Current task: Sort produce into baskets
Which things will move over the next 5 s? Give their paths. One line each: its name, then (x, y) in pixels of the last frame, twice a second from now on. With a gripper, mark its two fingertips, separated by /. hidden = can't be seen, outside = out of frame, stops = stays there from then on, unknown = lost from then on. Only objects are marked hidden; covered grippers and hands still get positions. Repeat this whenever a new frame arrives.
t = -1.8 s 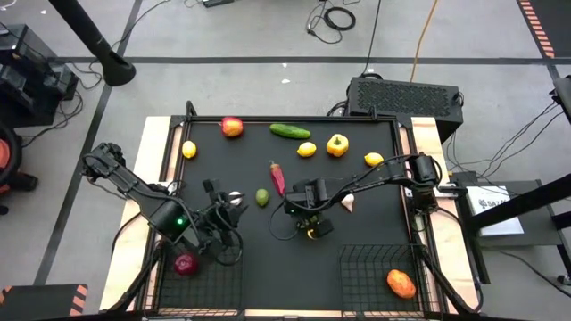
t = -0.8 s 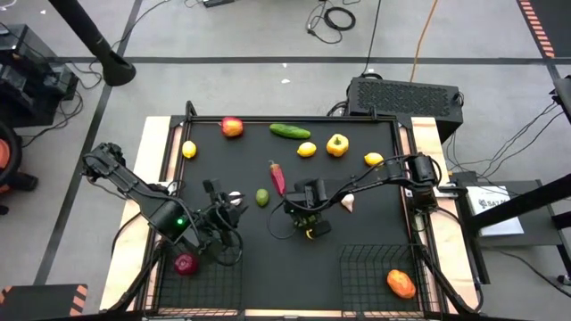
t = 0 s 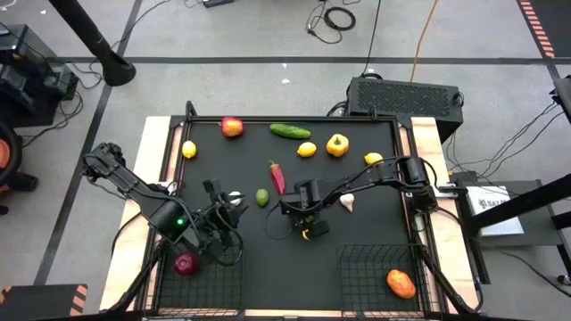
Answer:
green chayote: hidden hidden (309, 216) (312, 219) (333, 238) (368, 272) (384, 265) hidden hidden hidden (393, 267)
left gripper: (244, 194)/(248, 205) (244, 194)/(248, 205) (244, 194)/(248, 205) (244, 194)/(248, 205) (244, 194)/(248, 205) (245, 193)/(249, 205) (252, 185)/(256, 197) (258, 182)/(262, 194) (261, 184)/(265, 195) (264, 186)/(267, 198) (266, 185)/(269, 200)
right gripper: (304, 204)/(308, 226) (304, 204)/(308, 226) (305, 207)/(309, 225) (308, 210)/(312, 228) (329, 229)/(332, 248) (369, 262)/(363, 282) (386, 256)/(379, 275) (395, 256)/(387, 274) stops

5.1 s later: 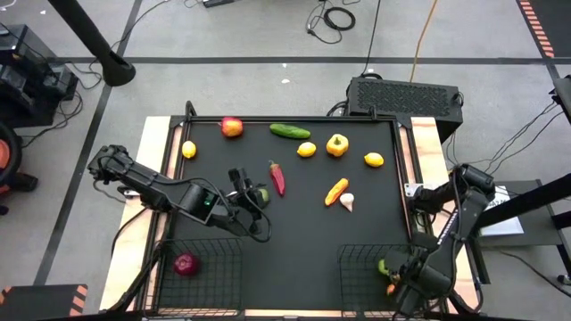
right gripper: (395, 253)/(387, 279) (372, 243)/(367, 269) (348, 224)/(347, 250) (329, 183)/(334, 206) (341, 190)/(347, 211) (344, 193)/(350, 211) (344, 194)/(350, 209) (344, 195)/(349, 207) (344, 195)/(349, 207) (348, 201)/(352, 213) (352, 208)/(357, 220)

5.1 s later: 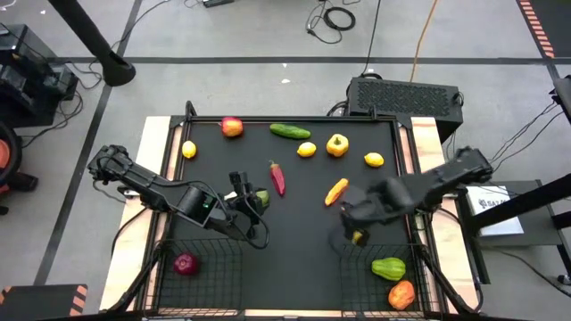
left gripper: (265, 189)/(269, 205) (262, 186)/(266, 202) (252, 177)/(255, 193) (245, 178)/(247, 195) (239, 180)/(239, 197) (236, 184)/(235, 201) (232, 188)/(231, 204) (232, 189)/(230, 206) (234, 190)/(232, 206) (236, 192)/(234, 204) (244, 190)/(243, 202)
right gripper: (353, 210)/(358, 221) (393, 255)/(390, 267) (410, 270)/(405, 282) (404, 264)/(397, 282) (399, 259)/(390, 283) (378, 237)/(370, 260) (356, 215)/(350, 238) (348, 207)/(341, 229) stops

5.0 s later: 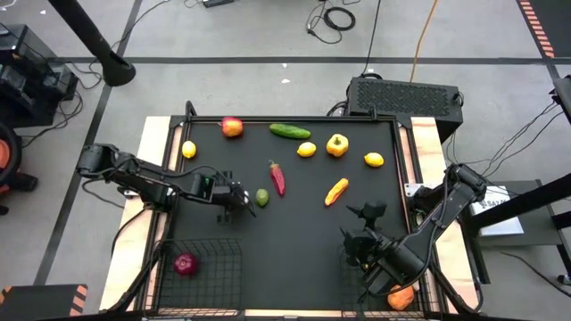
white garlic bulb: (243, 196) (274, 197) (298, 218) (299, 244) (298, 249) (297, 249) (297, 250) (298, 250) hidden hidden hidden
left gripper: (244, 190)/(243, 202) (274, 191)/(272, 203) (299, 213)/(295, 226) (301, 239)/(295, 251) (300, 243)/(294, 254) (299, 243)/(294, 255) (299, 243)/(294, 255) (296, 236)/(288, 257) (285, 211)/(285, 233) (286, 204)/(287, 225) (286, 197)/(290, 218)
right gripper: (346, 206)/(340, 227) (346, 217)/(340, 239) (332, 239)/(328, 262) (304, 243)/(310, 269) (293, 241)/(302, 267) (288, 240)/(298, 260) (291, 243)/(297, 256) (292, 243)/(298, 256) (327, 247)/(330, 260) (347, 257)/(346, 274) (367, 266)/(363, 287)

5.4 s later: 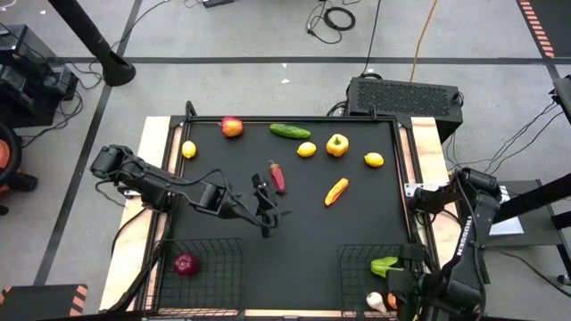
long orange pepper: (336, 192) (336, 192) (336, 192) (336, 192) (336, 192) (337, 191) (338, 191) (339, 191) (341, 191) (336, 188) (345, 220)
left gripper: (286, 192)/(292, 212) (294, 182)/(301, 200) (303, 175)/(310, 192) (318, 179)/(324, 195) (332, 184)/(337, 199) (336, 186)/(340, 197) (337, 187)/(340, 195) (337, 188)/(340, 196) (337, 187)/(340, 196) (330, 185)/(333, 194) (338, 215)/(337, 226)
right gripper: (383, 274)/(376, 298) (370, 249)/(365, 272) (360, 230)/(357, 250) (359, 229)/(355, 248) (358, 228)/(354, 246) (358, 227)/(353, 246) (358, 227)/(353, 246) (358, 227)/(353, 246) (358, 228)/(353, 246) (359, 232)/(355, 250) (367, 239)/(364, 258)

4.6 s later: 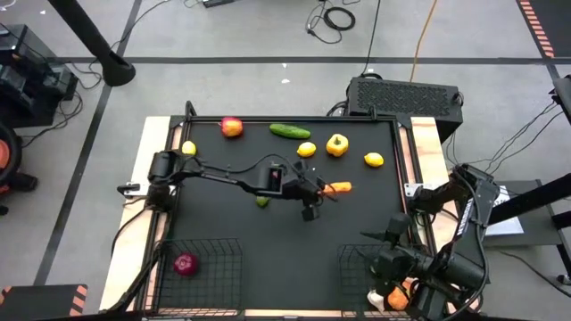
long orange pepper: (335, 188) (347, 227) (357, 241) (364, 254) (362, 262) (359, 269) stops
left gripper: (328, 185)/(331, 193) (340, 223)/(338, 234) (351, 237)/(348, 248) (355, 244)/(352, 255) (332, 222)/(332, 235) (309, 200)/(313, 215) (288, 174)/(295, 189) (288, 171)/(293, 187) (288, 172)/(293, 188) (284, 170)/(288, 186) (281, 169)/(285, 185)
right gripper: (360, 233)/(355, 251) (368, 241)/(366, 259) (372, 233)/(371, 253) (374, 227)/(373, 248) (369, 230)/(367, 251) (363, 233)/(361, 254) (356, 224)/(353, 244) (350, 176)/(344, 196) (344, 145)/(340, 165) (339, 139)/(334, 158) (335, 135)/(330, 154)

